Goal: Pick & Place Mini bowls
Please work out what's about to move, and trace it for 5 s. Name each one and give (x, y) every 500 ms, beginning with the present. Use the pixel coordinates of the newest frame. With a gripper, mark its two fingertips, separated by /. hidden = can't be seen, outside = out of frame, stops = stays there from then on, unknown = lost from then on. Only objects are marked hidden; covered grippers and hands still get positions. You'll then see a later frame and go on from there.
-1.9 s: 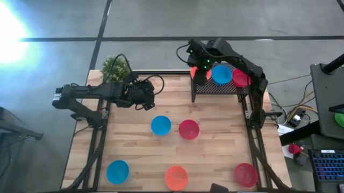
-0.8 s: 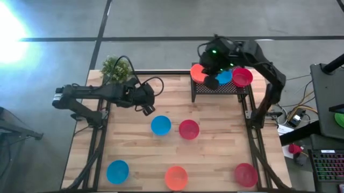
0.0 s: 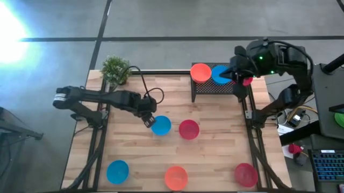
blue mini bowl: (161, 125) (161, 125) (161, 125) (161, 125) (161, 125) (166, 117) (170, 101) (168, 79) (171, 76) (173, 77) (174, 78)
robot's left gripper: (147, 112)/(149, 116) (150, 113)/(154, 114) (152, 116)/(155, 118) (151, 119)/(154, 120) (154, 122)/(157, 123) (158, 122)/(158, 122) (163, 95)/(163, 95) (158, 70)/(158, 70) (163, 67)/(163, 67) (165, 69)/(165, 69) (167, 70)/(167, 70)
robot's right gripper: (220, 77)/(220, 76) (221, 76)/(221, 76) (221, 76)/(221, 76) (221, 76)/(221, 76) (221, 77)/(221, 77) (221, 77)/(221, 77) (218, 73)/(218, 73) (198, 77)/(198, 77) (186, 79)/(186, 79) (184, 74)/(186, 69) (182, 77)/(184, 71)

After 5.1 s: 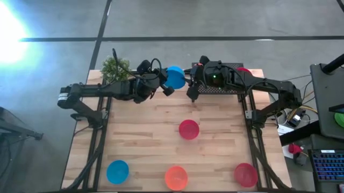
blue mini bowl: (174, 78) (176, 78) (177, 79) (178, 80) (194, 71) (207, 68) (218, 69) (221, 70) (221, 72) stops
robot's right gripper: (182, 78)/(184, 72) (183, 77)/(184, 73) (185, 73)/(185, 73) (186, 71)/(186, 71) (199, 63)/(199, 63) (222, 59)/(222, 59) (228, 63)/(228, 63) (228, 67)/(228, 67) (227, 67)/(228, 66) (227, 65)/(230, 63) (228, 67)/(228, 67)

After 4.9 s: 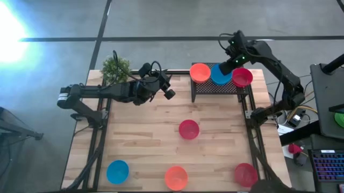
robot's left gripper: (167, 70)/(171, 75) (167, 70)/(171, 75) (167, 70)/(171, 75) (166, 71)/(170, 76) (164, 72)/(168, 76) (164, 71)/(168, 75) (164, 71)/(168, 76) (162, 73)/(166, 78) (162, 73)/(166, 78) (162, 73)/(166, 78) (171, 84)/(173, 89)
robot's right gripper: (228, 66)/(228, 66) (228, 66)/(228, 66) (228, 67)/(228, 67) (233, 62)/(233, 62) (230, 75)/(230, 75) (238, 110)/(238, 110) (250, 141)/(250, 141) (251, 156)/(251, 156) (247, 157)/(247, 157) (246, 158)/(246, 158) (244, 162)/(242, 157)

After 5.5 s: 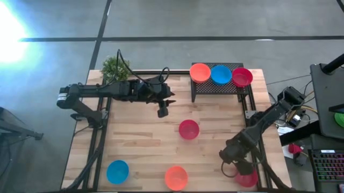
crimson mini bowl: (246, 175) (246, 175) (246, 175) (243, 176) (237, 168) (232, 144) (236, 115) (239, 86) (243, 72) (246, 69) (243, 70)
robot's right gripper: (239, 169)/(237, 163) (241, 168)/(238, 162) (239, 168)/(237, 163) (238, 167)/(238, 167) (237, 166)/(237, 166) (232, 136)/(232, 136) (232, 107)/(232, 107) (244, 79)/(244, 79) (258, 71)/(258, 71) (257, 68)/(257, 68) (254, 69)/(254, 69)

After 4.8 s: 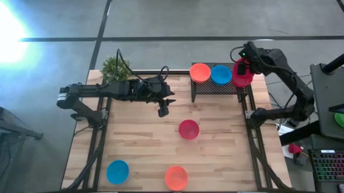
robot's left gripper: (174, 95)/(175, 100) (174, 95)/(175, 100) (174, 94)/(175, 100) (174, 94)/(175, 100) (174, 94)/(175, 100) (168, 97)/(169, 102) (157, 102)/(159, 106) (140, 113)/(142, 118) (132, 125)/(134, 130) (122, 138)/(124, 143) (120, 154)/(120, 159)
robot's right gripper: (256, 68)/(256, 68) (253, 70)/(253, 70) (252, 71)/(253, 71) (250, 71)/(255, 70) (252, 69)/(256, 68) (253, 69)/(253, 69) (243, 70)/(243, 70) (236, 75)/(236, 75) (228, 82)/(228, 82) (222, 91)/(222, 91) (222, 91)/(222, 91)

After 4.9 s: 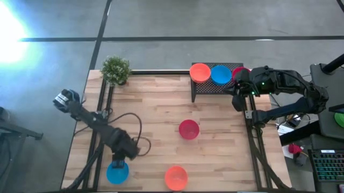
blue mini bowl: (118, 172) (118, 172) (118, 172) (122, 172) (137, 147) (154, 106) (165, 82) (170, 78) (173, 79) stops
robot's left gripper: (119, 151)/(119, 156) (122, 158)/(120, 163) (124, 160)/(123, 165) (124, 162)/(124, 162) (137, 143)/(137, 143) (146, 91)/(146, 91) (155, 73)/(155, 73) (160, 74)/(160, 74) (163, 75)/(163, 75) stops
robot's right gripper: (222, 91)/(222, 91) (222, 91)/(222, 91) (222, 91)/(222, 91) (222, 91)/(222, 91) (222, 90)/(222, 90) (214, 86)/(214, 86) (195, 85)/(195, 85) (190, 85)/(190, 84) (180, 82)/(182, 77) (181, 77)/(184, 73) (183, 74)/(183, 74)

